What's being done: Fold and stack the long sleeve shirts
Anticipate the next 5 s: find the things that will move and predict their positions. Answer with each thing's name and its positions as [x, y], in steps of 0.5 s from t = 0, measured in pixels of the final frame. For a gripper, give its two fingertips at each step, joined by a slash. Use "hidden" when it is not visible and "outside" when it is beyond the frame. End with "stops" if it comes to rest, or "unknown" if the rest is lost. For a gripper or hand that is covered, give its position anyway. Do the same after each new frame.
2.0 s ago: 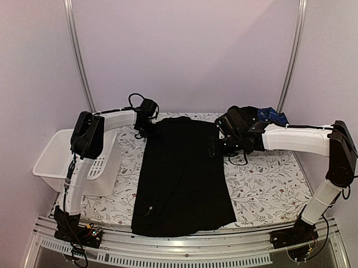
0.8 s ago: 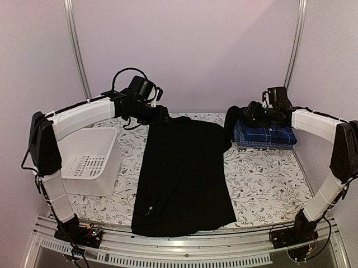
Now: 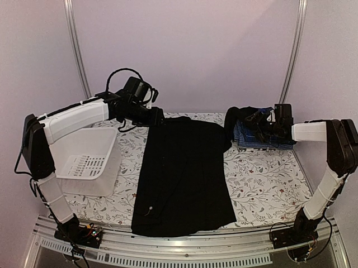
robot's right gripper: [245, 119]/[252, 132] [248, 116]/[253, 127] [250, 123]/[254, 136] [253, 117]/[256, 129] [253, 123]/[255, 135] [252, 120]/[254, 131] [250, 119]/[253, 131] [249, 122]/[252, 133] [249, 124]/[249, 128] [249, 124]/[249, 124] [235, 116]/[235, 116]

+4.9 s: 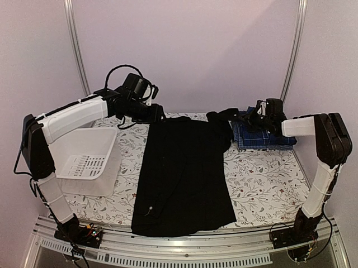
robot's left gripper: [153, 119]/[165, 119] [157, 130]/[168, 129] [163, 142]/[173, 139] [168, 153]/[177, 151] [173, 137]/[184, 138] [178, 146]/[187, 149] [183, 148]/[183, 148] [181, 138]/[181, 138] [180, 142]/[180, 142] [176, 138]/[176, 138] [163, 155]/[171, 153]
robot's right gripper: [239, 117]/[239, 117] [199, 123]/[199, 123] [182, 147]/[189, 148] [200, 149]/[209, 150] [215, 152]/[225, 154] [217, 153]/[227, 154] [222, 166]/[233, 167] [224, 180]/[235, 181] [228, 194]/[239, 194] stops

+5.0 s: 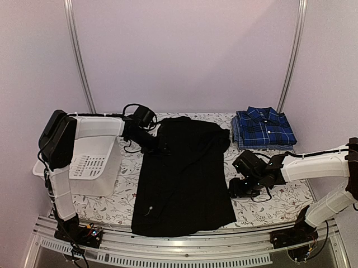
black long sleeve shirt: [183, 176] [183, 176] [183, 176] [183, 176] [184, 176] [186, 174] [184, 171] [174, 169] [172, 169] [170, 170] [170, 172]
robot's left gripper: [163, 155]/[171, 153] [159, 155]/[168, 154] [166, 159]/[167, 159] [168, 154]/[169, 154] [172, 137]/[173, 137] [168, 104]/[168, 104] [151, 96]/[151, 96] [130, 87]/[130, 87] [126, 85]/[127, 85] [126, 85]/[126, 85] [127, 88]/[127, 88]
robot's right gripper: [228, 193]/[240, 193] [228, 193]/[240, 193] [228, 196]/[238, 196] [228, 213]/[237, 212] [232, 217]/[233, 217] [242, 216]/[242, 216] [221, 211]/[221, 211] [202, 211]/[202, 211] [191, 214]/[191, 214] [187, 221]/[187, 221] [181, 222]/[190, 219]

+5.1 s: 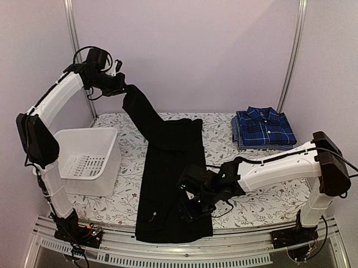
black long sleeve shirt: [170, 172] [172, 177] [170, 175] [169, 174] [169, 175] [172, 178] [175, 183] stops
robot's left gripper: [129, 90]/[129, 90] [134, 105]/[135, 105] [124, 117]/[124, 117] [118, 113]/[118, 113] [120, 113]/[120, 113] [126, 116]/[126, 116] [165, 144]/[165, 144] [184, 172]/[185, 172] [170, 163]/[182, 167] [156, 165]/[166, 165] [171, 175]/[174, 175]
robot's right gripper: [180, 218]/[192, 214] [202, 159]/[212, 160] [199, 137]/[205, 138] [195, 132]/[198, 133] [192, 134]/[195, 135] [192, 135]/[195, 137] [199, 121]/[203, 123] [207, 141]/[212, 142] [207, 144]/[217, 145] [180, 158]/[194, 155] [194, 159]/[208, 156]

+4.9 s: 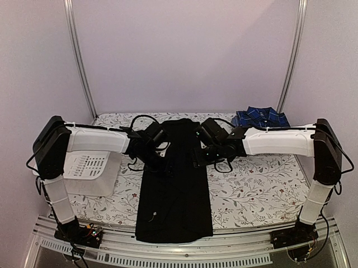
robot's left gripper: [167, 174]/[174, 175] [192, 165]/[194, 165] [196, 168]/[205, 168] [209, 166]/[214, 165] [208, 157]/[215, 156] [164, 161]/[172, 159] [153, 171]/[160, 169] [152, 170]/[159, 167] [152, 168]/[158, 166] stops
robot's right gripper: [193, 160]/[207, 157] [204, 157]/[218, 155] [207, 156]/[224, 155] [214, 153]/[230, 153] [217, 155]/[233, 155] [211, 168]/[222, 165] [209, 180]/[219, 176] [211, 176]/[212, 175] [210, 175]/[210, 175] [202, 181]/[202, 181] [190, 195]/[190, 195]

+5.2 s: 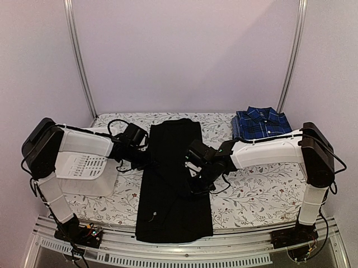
black long sleeve shirt: [175, 183] [175, 183] [175, 183] [175, 183] [175, 182] [175, 180] [178, 179] [180, 177] [183, 176] [184, 173] [184, 172]
robot's left gripper: [152, 165]/[158, 163] [154, 162]/[157, 161] [148, 159]/[153, 158] [163, 139]/[167, 139] [164, 142]/[168, 142] [166, 139]/[169, 138] [169, 133]/[173, 132] [164, 126]/[169, 125] [167, 151]/[171, 151] [169, 147]/[173, 146] [167, 142]/[172, 141]
robot's right gripper: [187, 197]/[187, 197] [185, 196]/[193, 196] [196, 191]/[202, 191] [187, 179]/[192, 179] [185, 188]/[189, 188] [186, 187]/[191, 186] [193, 179]/[198, 178] [187, 172]/[193, 171] [190, 187]/[195, 186] [190, 189]/[195, 187] [190, 183]/[196, 182]

